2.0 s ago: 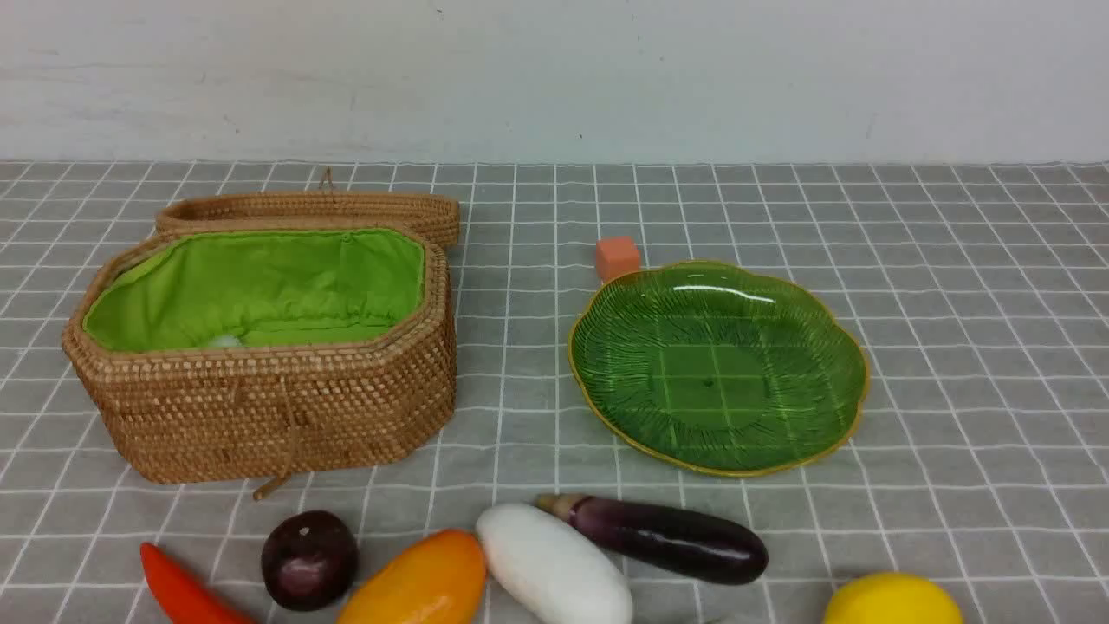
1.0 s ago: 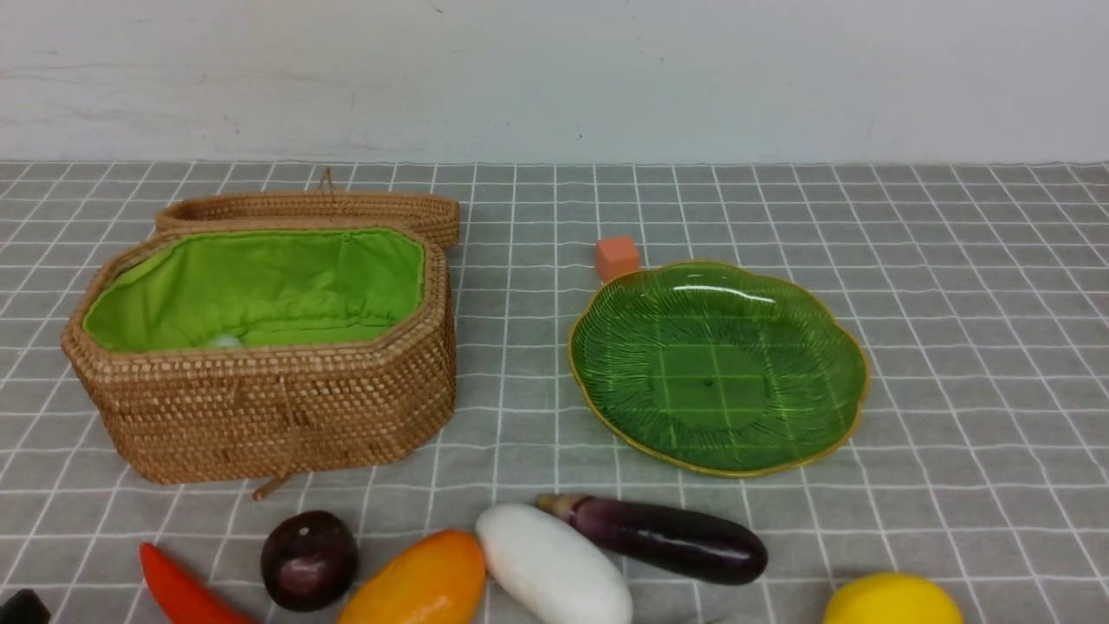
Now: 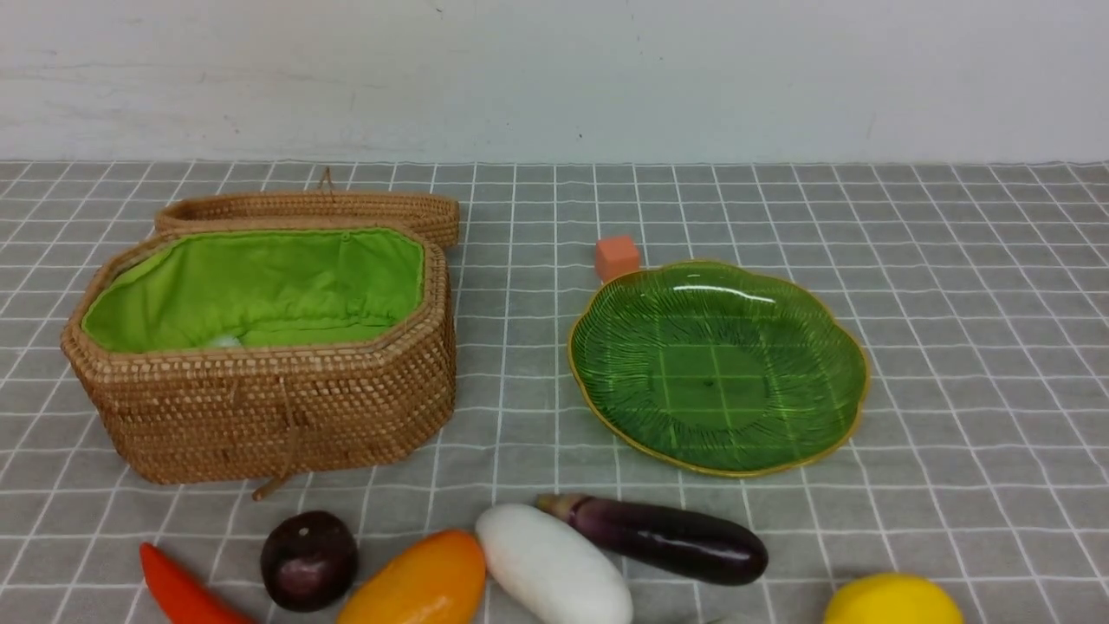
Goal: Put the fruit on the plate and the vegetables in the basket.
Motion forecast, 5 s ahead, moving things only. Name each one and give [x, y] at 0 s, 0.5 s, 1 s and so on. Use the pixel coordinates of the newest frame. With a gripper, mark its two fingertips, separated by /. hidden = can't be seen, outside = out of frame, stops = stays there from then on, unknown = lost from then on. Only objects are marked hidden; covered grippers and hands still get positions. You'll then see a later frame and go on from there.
red chili pepper: [194, 598] [194, 598] [194, 598] [194, 598] [240, 495] [289, 385] [308, 341] stops
dark purple plum: [308, 560] [308, 560] [308, 560] [308, 560] [308, 560] [308, 560] [308, 560] [308, 560] [306, 561] [405, 373] [634, 283]
robot's left gripper: outside outside/[139, 578] outside/[235, 620] outside [176, 321]/[217, 268] [263, 282]/[309, 209] [199, 330]/[283, 279] [240, 547]/[345, 517] [268, 569]/[353, 547] [288, 411]/[381, 385] [605, 277]/[683, 271]

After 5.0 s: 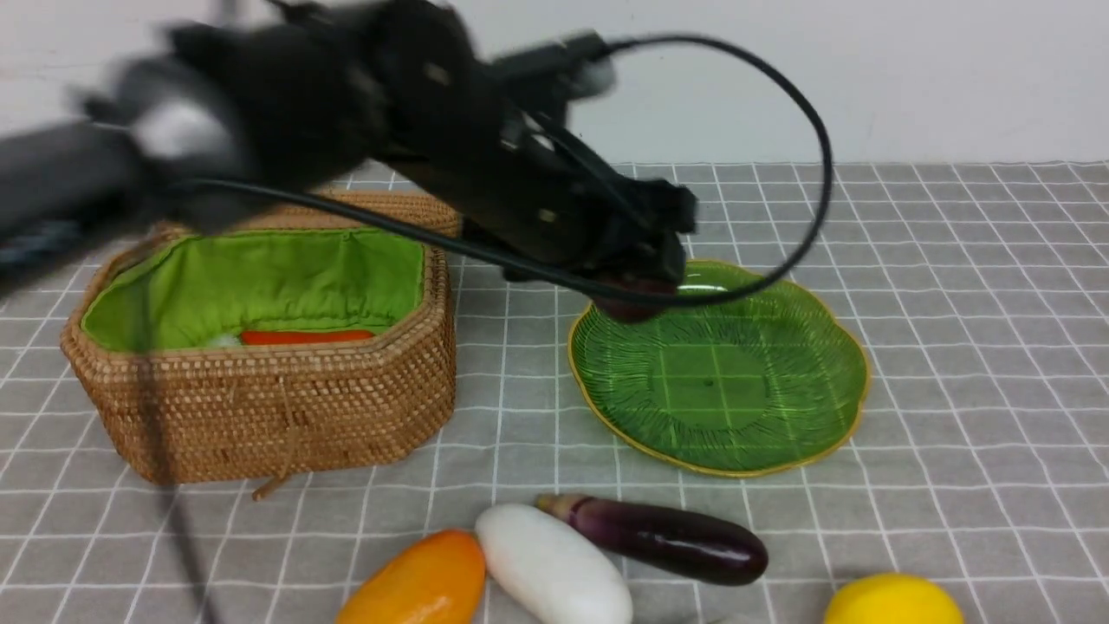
dark purple plum: [634, 283] [690, 373] [783, 338] [737, 334] [690, 330] [662, 328] hidden hidden [736, 317] stops
orange mango: [412, 595] [412, 595] [412, 595] [398, 585] [384, 575] [429, 539] [563, 466] [697, 393] [691, 361] [691, 366] [704, 367]
robot's left gripper: [605, 277]/[683, 271] [634, 351]/[721, 341] [434, 223]/[528, 247] [294, 543]/[372, 598] [381, 585]/outside [385, 443]/[466, 482] [604, 324]/[674, 365] [650, 329]/[731, 370] [556, 138]/[591, 154] outside outside

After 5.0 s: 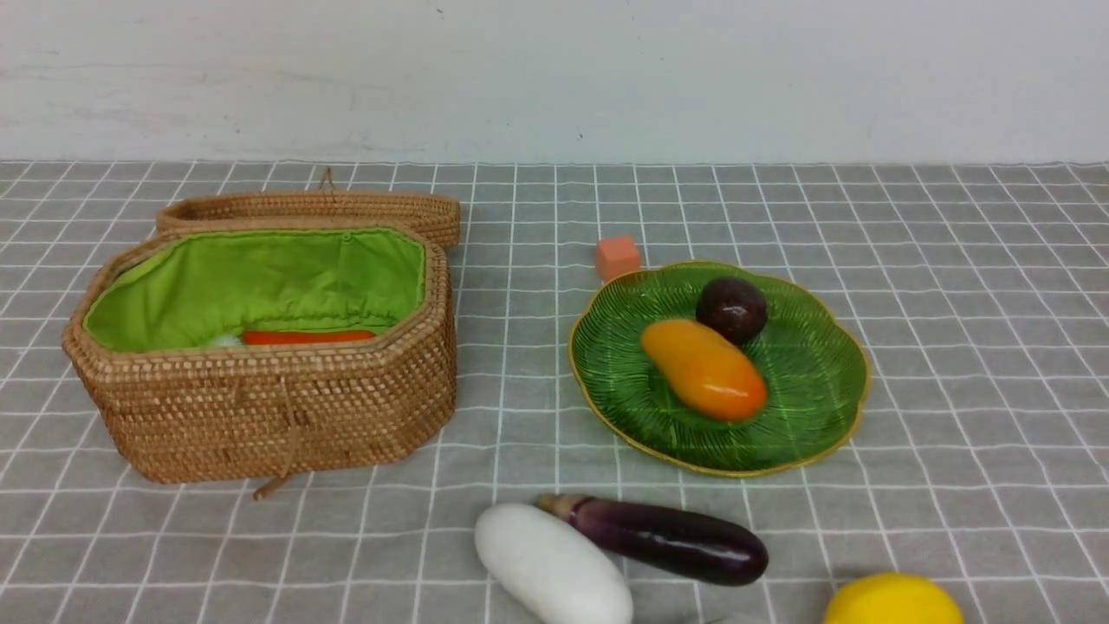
robot's right gripper: outside outside outside outside outside outside outside outside outside [969, 487]/[1003, 469] [940, 562]/[992, 545]

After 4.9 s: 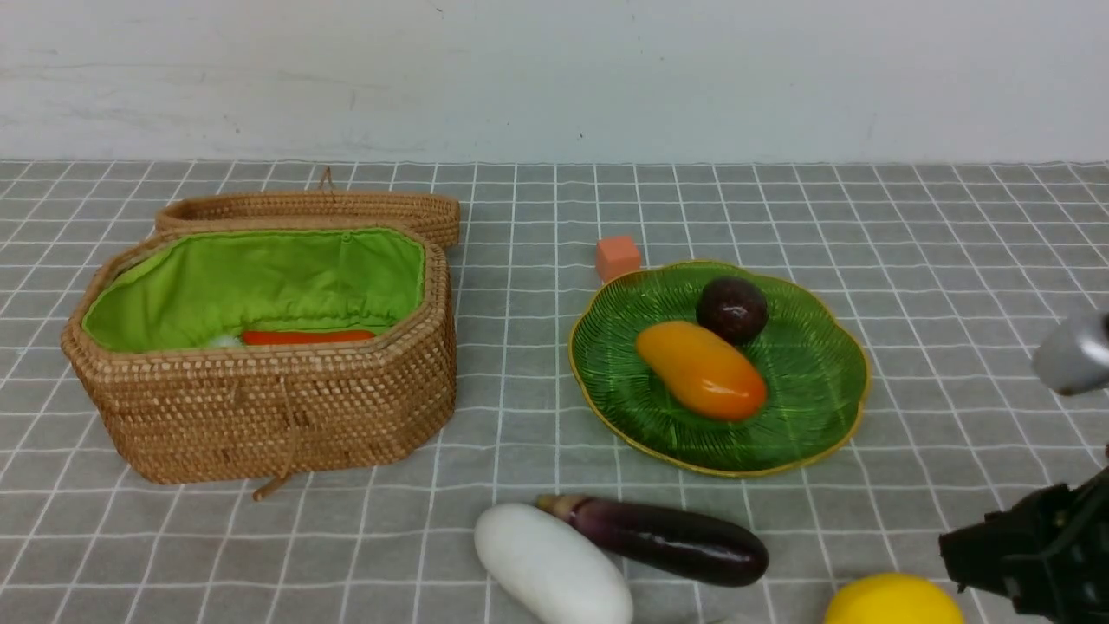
white radish with leaves: [553, 569] [553, 569] [553, 569] [552, 569] [548, 570] [533, 548] [475, 425] [329, 289] [276, 230] [270, 305] [263, 356]
robot's right gripper: [944, 554]/[986, 538] [876, 593]/[958, 573] [761, 586]/[831, 544] [549, 593]/[615, 532] [519, 616]/[575, 551] [529, 617]/[575, 559] [466, 432]/[520, 374] [298, 285]/[350, 227] [269, 254]/[319, 200] [349, 202]/[420, 137] [720, 393]/[776, 326]

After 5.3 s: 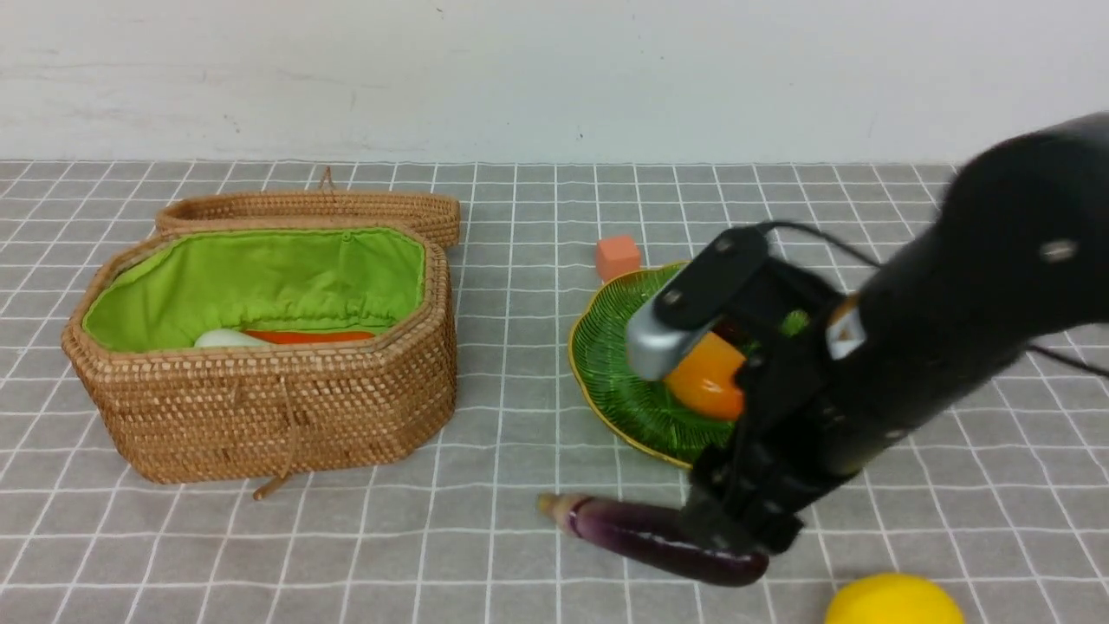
purple eggplant: [660, 537] [657, 541] [559, 447] [433, 381] [300, 322] stops
yellow lemon: [894, 615] [894, 615] [894, 615] [894, 615] [894, 615] [894, 615] [894, 615] [895, 616] [899, 616] [857, 518] [792, 369]
robot's right gripper: [688, 530]/[733, 462] [646, 574]/[677, 514] [603, 523]/[628, 479] [284, 105]/[334, 72] [247, 275]/[321, 218] [484, 366]/[502, 276] outside/[891, 525] outside/[932, 552] outside/[876, 589] outside/[857, 544] [761, 304]/[825, 266]

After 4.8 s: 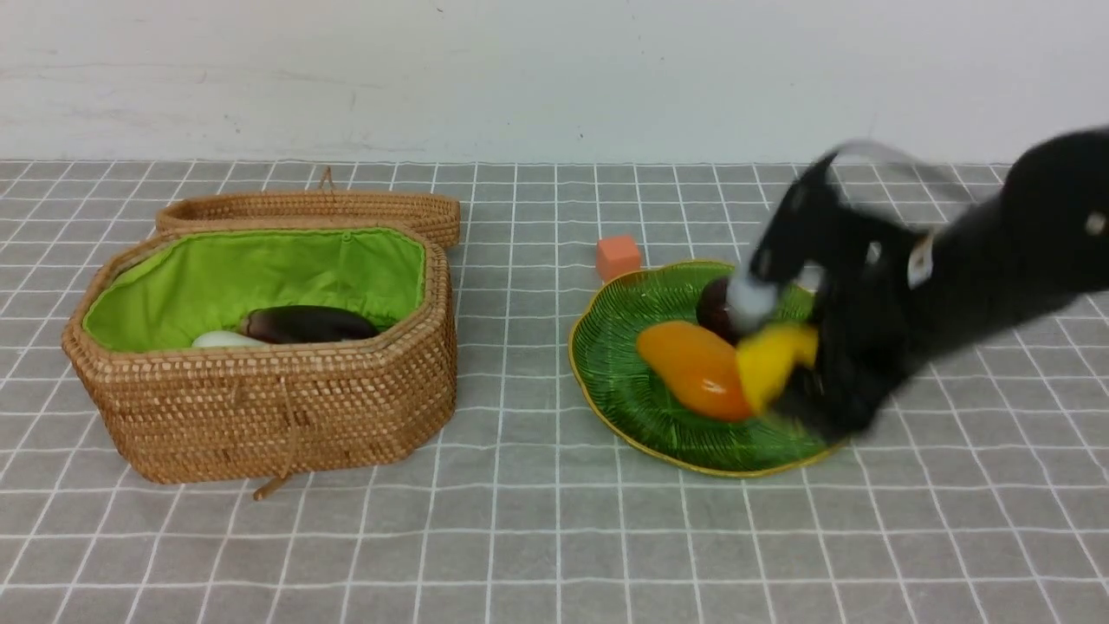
yellow lemon: [790, 369] [795, 369] [787, 375] [780, 391] stops
robot's right gripper: [771, 394]/[809, 324] [754, 359]/[820, 344] [773, 352]/[849, 336] [968, 486]/[968, 486] outside outside outside outside stops

